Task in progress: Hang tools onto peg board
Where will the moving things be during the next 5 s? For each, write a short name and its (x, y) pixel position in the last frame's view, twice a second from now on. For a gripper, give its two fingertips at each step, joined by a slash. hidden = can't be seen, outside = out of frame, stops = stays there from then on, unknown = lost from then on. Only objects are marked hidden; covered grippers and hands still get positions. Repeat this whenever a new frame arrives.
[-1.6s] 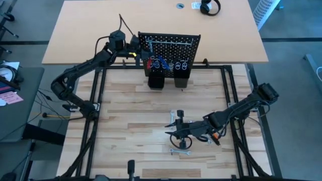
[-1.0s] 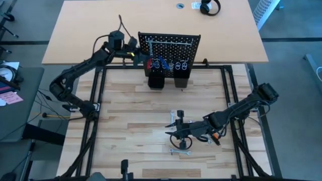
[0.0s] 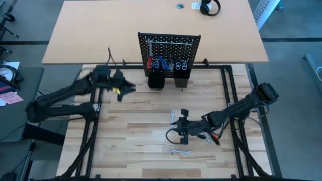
silver combination wrench: (151, 48) (151, 48) (151, 48) (151, 48) (151, 48) (151, 48) (151, 48) (151, 49) (150, 49) (155, 73) (156, 83)
small silver wrench: (172, 120) (172, 120) (172, 120) hidden hidden hidden hidden hidden (160, 121) (162, 122) (163, 123)
robot's left gripper: (135, 87)/(136, 90) (138, 107)/(138, 111) (147, 112)/(147, 116) (152, 114)/(152, 118) (151, 114)/(151, 118) (150, 115)/(151, 119) (150, 115)/(150, 119) (150, 116)/(150, 120) (154, 120)/(154, 124) stops
robot's right gripper: (170, 128)/(171, 124) (170, 126)/(171, 120) (169, 127)/(172, 122) (169, 122)/(176, 118) (170, 123)/(174, 121) (166, 120)/(167, 119) (159, 118)/(159, 118) (159, 121)/(159, 121) (163, 124)/(163, 122) (162, 127)/(162, 122) (161, 124)/(162, 123)

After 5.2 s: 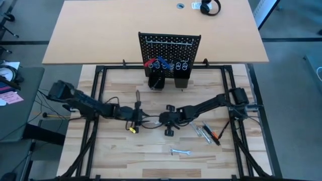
robot's left gripper: (150, 117)/(149, 121) (145, 107)/(146, 111) stops
robot's right gripper: (162, 123)/(162, 123) (156, 113)/(156, 111) (152, 90)/(153, 85) (152, 91)/(153, 86) (152, 89)/(152, 88) (149, 87)/(149, 87) (151, 89)/(152, 84) (152, 93)/(152, 86) (152, 92)/(152, 89) (148, 89)/(148, 88) (146, 90)/(146, 89)

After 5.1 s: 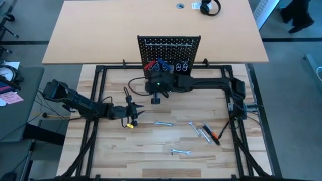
silver combination wrench: hidden (146, 93) (150, 104) (151, 112) (151, 113) (151, 114) (152, 114) (152, 114) (152, 115) (151, 114) (149, 115)
robot's left gripper: (144, 107)/(145, 111) (145, 109)/(146, 113) (145, 112)/(146, 117) (149, 111)/(148, 118) (153, 109)/(153, 117) (153, 113)/(152, 117) (158, 115)/(157, 120) (157, 115)/(156, 119) (156, 119)/(156, 119) stops
robot's right gripper: (145, 90)/(145, 89) (143, 96)/(143, 95) (151, 103)/(151, 102) (152, 113)/(151, 112) (151, 113)/(151, 113) (151, 114)/(151, 113) (151, 114)/(151, 113) (151, 115)/(151, 114) (151, 115)/(151, 113) (152, 116)/(151, 111) (148, 121)/(147, 114)

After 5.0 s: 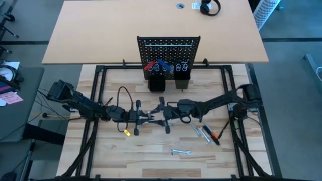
silver combination wrench: (149, 115) (148, 115) (148, 87) (146, 60) (147, 50) (146, 58) (144, 84) (145, 88) (146, 92) (148, 92) (149, 76)
robot's left gripper: (155, 118)/(155, 118) (155, 118)/(155, 118) (154, 115)/(154, 117) (154, 115)/(154, 116) (154, 115)/(154, 117) (154, 115)/(154, 117) (150, 108)/(151, 110) (151, 99)/(152, 105) (154, 96)/(155, 104) (154, 100)/(154, 100) (153, 91)/(153, 91)
robot's right gripper: (148, 121)/(147, 114) (145, 118)/(145, 117) (146, 90)/(146, 90) (143, 63)/(143, 62) (143, 60)/(143, 60) (143, 58)/(143, 58) (142, 89)/(142, 88) (146, 97)/(146, 97) (146, 96)/(146, 95) (146, 97)/(146, 96) (155, 94)/(156, 88)

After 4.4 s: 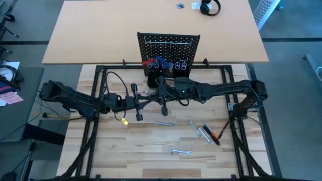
silver combination wrench: (147, 96) (148, 79) (150, 63) (151, 50) (151, 49) (152, 48) (153, 48) (152, 52) (152, 59) (152, 66) (152, 66)
robot's left gripper: (154, 100)/(154, 100) (154, 95)/(154, 95) (151, 72)/(151, 72) (152, 60)/(152, 60) (150, 59)/(150, 59) (155, 61)/(155, 61) (155, 61)/(155, 61) (153, 61)/(154, 62) (150, 61)/(153, 63) (149, 60)/(151, 63) (137, 68)/(138, 74)
robot's right gripper: (146, 97)/(146, 96) (151, 94)/(152, 89) (163, 104)/(164, 98) (174, 115)/(175, 110) (178, 120)/(179, 115) stops

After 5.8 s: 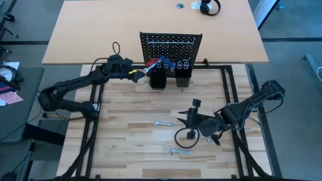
silver combination wrench: (152, 66) (152, 66) (152, 66) (153, 66) (155, 71) (159, 82) stops
robot's left gripper: (144, 74)/(146, 75) (146, 69)/(147, 71) (146, 68)/(147, 70) (145, 68)/(147, 69) (148, 70)/(150, 71) (144, 77)/(145, 79) (136, 93)/(136, 95) (140, 102)/(141, 103) stops
robot's right gripper: (177, 119)/(178, 113) (177, 119)/(178, 113) (177, 119)/(178, 113) (177, 118)/(178, 113) (177, 118)/(178, 113) (177, 118)/(178, 113) (162, 122)/(162, 117) (160, 95)/(161, 88) (160, 91)/(161, 86) (161, 89)/(161, 88) (158, 90)/(158, 89)

